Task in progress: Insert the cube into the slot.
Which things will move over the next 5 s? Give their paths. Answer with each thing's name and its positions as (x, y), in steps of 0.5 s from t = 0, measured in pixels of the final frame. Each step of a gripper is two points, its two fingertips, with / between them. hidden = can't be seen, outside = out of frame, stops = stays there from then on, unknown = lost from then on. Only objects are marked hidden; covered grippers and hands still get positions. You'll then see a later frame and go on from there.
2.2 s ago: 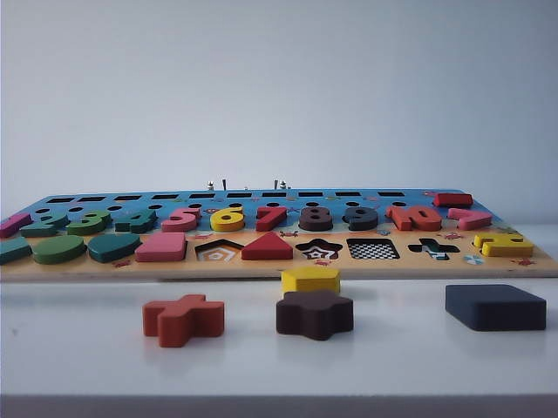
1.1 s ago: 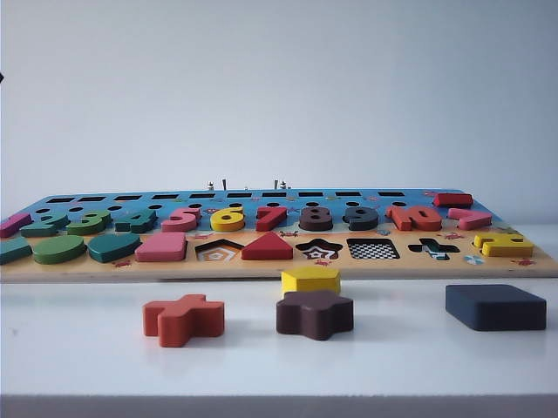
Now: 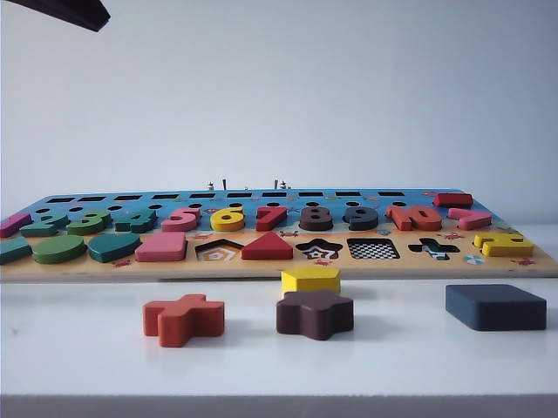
dark blue square block: (495, 307) (495, 307) (495, 307) (495, 307) (495, 307) (495, 307) (495, 307) (497, 308) (500, 309) (465, 261) (420, 208)
robot's left gripper: (125, 39)/(125, 39) (146, 38)/(146, 38) (148, 44)/(148, 44) stops
robot's right gripper: outside outside/(490, 29) (521, 176)/(484, 172) (498, 245)/(438, 218) (528, 314)/(462, 273) (497, 318)/(446, 279) (499, 335)/(449, 294) (512, 352)/(460, 307) (504, 345)/(466, 313) (488, 306)/(459, 278) (414, 224)/(402, 202)

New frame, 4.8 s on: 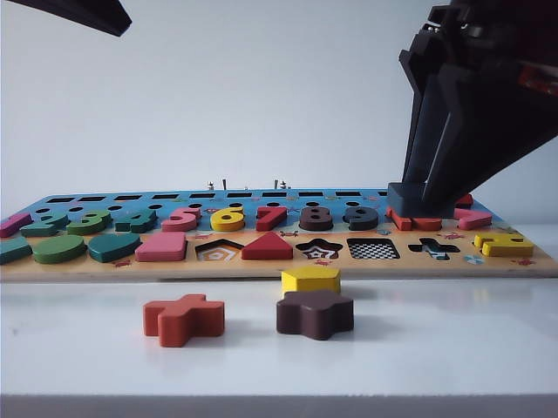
dark blue square block: (420, 200) (418, 218) (382, 213) (376, 223) (375, 236) stops
robot's right gripper: (421, 228)/(406, 205) (415, 243)/(401, 220) (381, 241)/(371, 219) (372, 245)/(364, 223) (371, 259)/(362, 236) (369, 264)/(360, 241) stops

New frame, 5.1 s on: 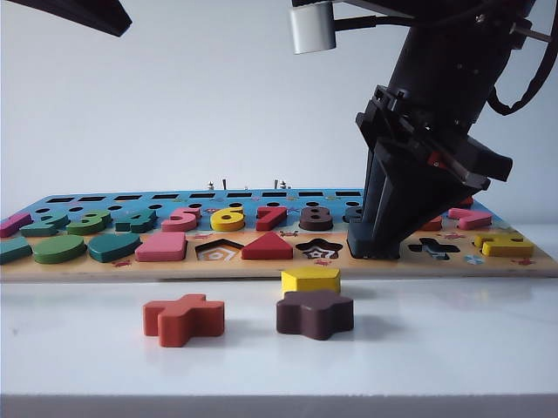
robot's left gripper: (148, 44)/(148, 44) (148, 44)/(148, 44) (148, 44)/(148, 44) (148, 44)/(148, 44) (143, 33)/(143, 33) (112, 72)/(112, 72) (59, 60)/(59, 60) (1, 143)/(1, 143) outside outside outside
robot's right gripper: (368, 263)/(360, 241) (368, 266)/(360, 239) (351, 219)/(355, 191) (316, 63)/(352, 62) (415, 48)/(455, 55) (542, 18)/outside outside outside outside outside outside

